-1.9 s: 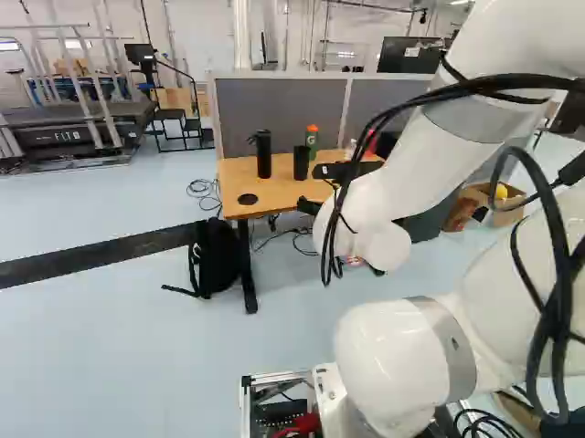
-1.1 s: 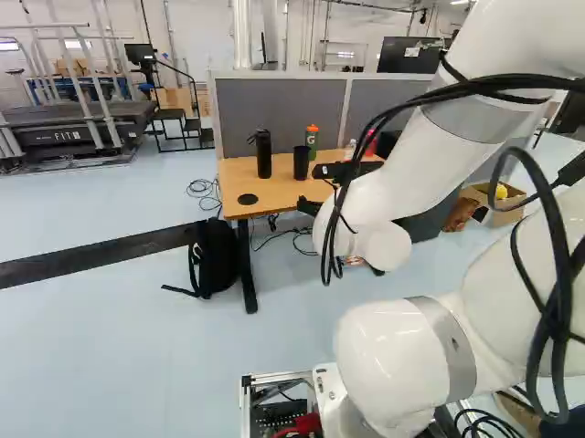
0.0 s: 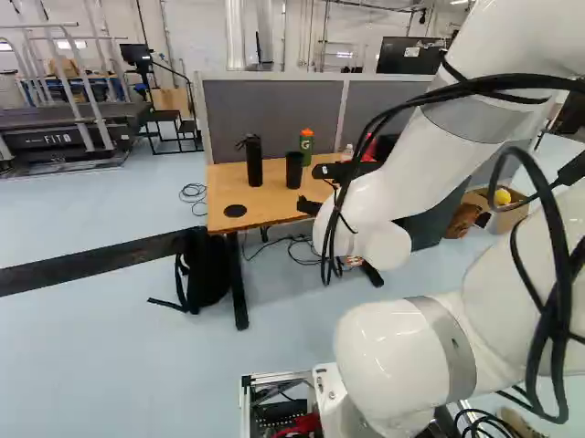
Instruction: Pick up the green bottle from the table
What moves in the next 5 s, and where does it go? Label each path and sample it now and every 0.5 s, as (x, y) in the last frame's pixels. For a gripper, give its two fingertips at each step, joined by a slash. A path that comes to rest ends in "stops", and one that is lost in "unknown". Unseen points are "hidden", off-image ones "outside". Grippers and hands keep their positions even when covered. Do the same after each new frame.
green bottle with orange cap: (305, 148) (299, 152) (296, 158) stops
robot's right gripper: (300, 196)/(340, 195) (300, 196)/(340, 195) (300, 196)/(340, 195) (301, 196)/(340, 195) (301, 188)/(340, 187) (299, 172)/(337, 171) (297, 156)/(334, 155) (295, 141)/(331, 141) (294, 133)/(328, 133) (293, 137)/(326, 138) (291, 127)/(323, 129)

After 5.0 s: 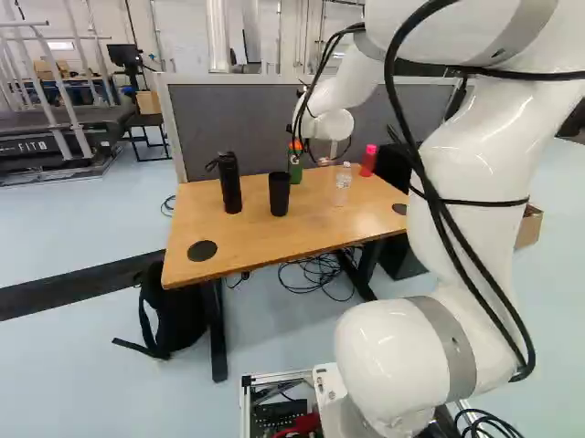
green bottle with orange cap: (295, 162) (295, 162) (295, 162) (294, 162) (292, 162) (290, 162) (289, 161) (288, 156) (288, 149) (289, 141) (290, 136)
robot's right gripper: (291, 127)/(323, 129) (286, 138)/(317, 140) (282, 144)/(311, 146) (276, 149)/(304, 150) (273, 152)/(300, 153) (284, 154)/(287, 154) (285, 150)/(287, 150) (284, 144)/(287, 144) (284, 138)/(287, 138) (284, 130)/(287, 130) (285, 121)/(288, 122)

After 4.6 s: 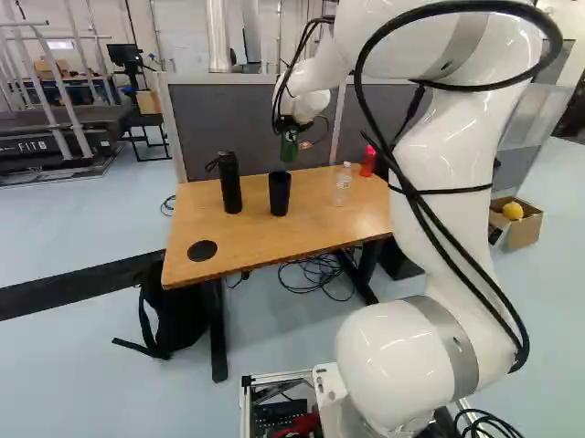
robot's right gripper: (284, 128)/(287, 128) (285, 120)/(288, 120) (286, 116)/(289, 116) (287, 117)/(290, 117) (287, 117)/(290, 117) (287, 117)/(290, 117) (287, 117)/(290, 117) (287, 117)/(290, 117) (287, 118)/(290, 118) (289, 122)/(292, 122) (294, 131)/(297, 131)

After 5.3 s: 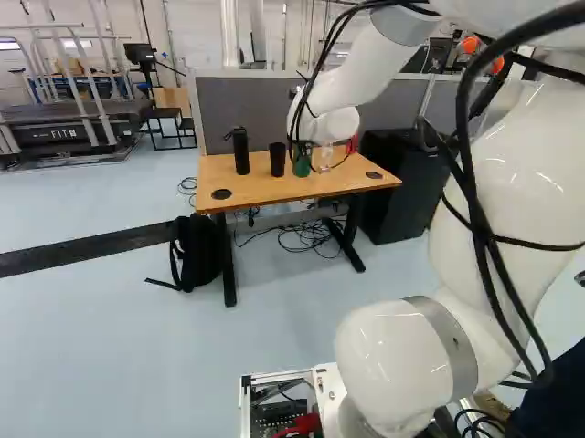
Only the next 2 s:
green bottle with orange cap: (303, 151) (311, 168) (315, 184) (320, 201) (323, 211)
robot's right gripper: (297, 139)/(300, 139) (304, 156)/(308, 156) (311, 173)/(314, 173) (314, 186)/(318, 186) (316, 193)/(320, 193)

